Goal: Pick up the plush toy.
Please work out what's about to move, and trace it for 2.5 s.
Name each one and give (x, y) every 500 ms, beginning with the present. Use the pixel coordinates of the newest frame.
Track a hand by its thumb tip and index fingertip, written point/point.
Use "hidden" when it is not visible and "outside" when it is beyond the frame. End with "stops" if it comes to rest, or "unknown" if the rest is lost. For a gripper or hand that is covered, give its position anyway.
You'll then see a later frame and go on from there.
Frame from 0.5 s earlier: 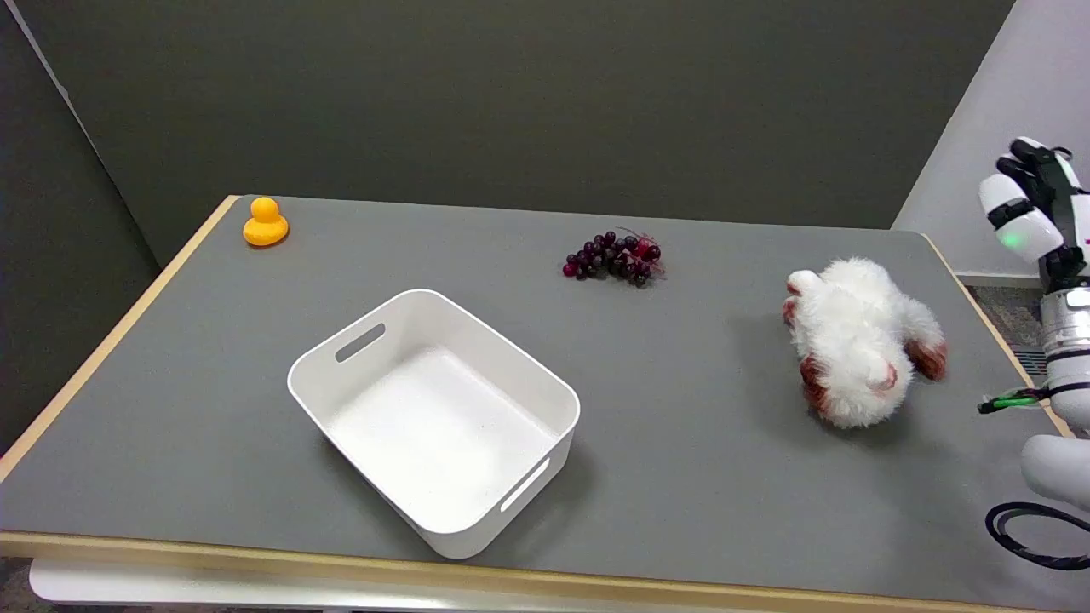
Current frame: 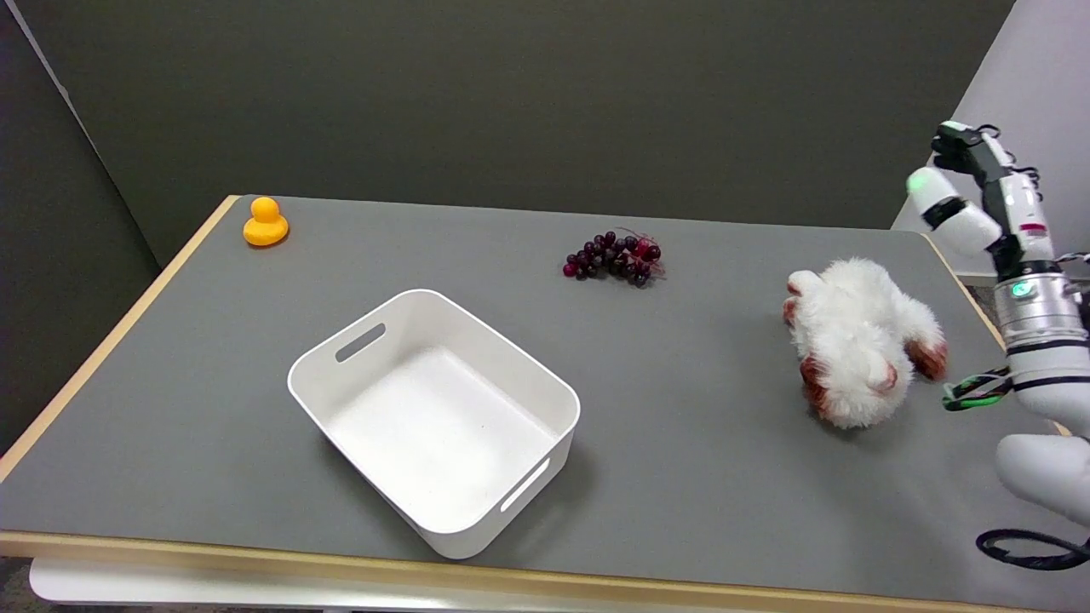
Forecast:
white robot hand: (916, 180)/(938, 134) (872, 234)/(921, 180) (843, 274)/(913, 220) (817, 311)/(906, 258) (804, 323)/(885, 277) (793, 326)/(870, 277)

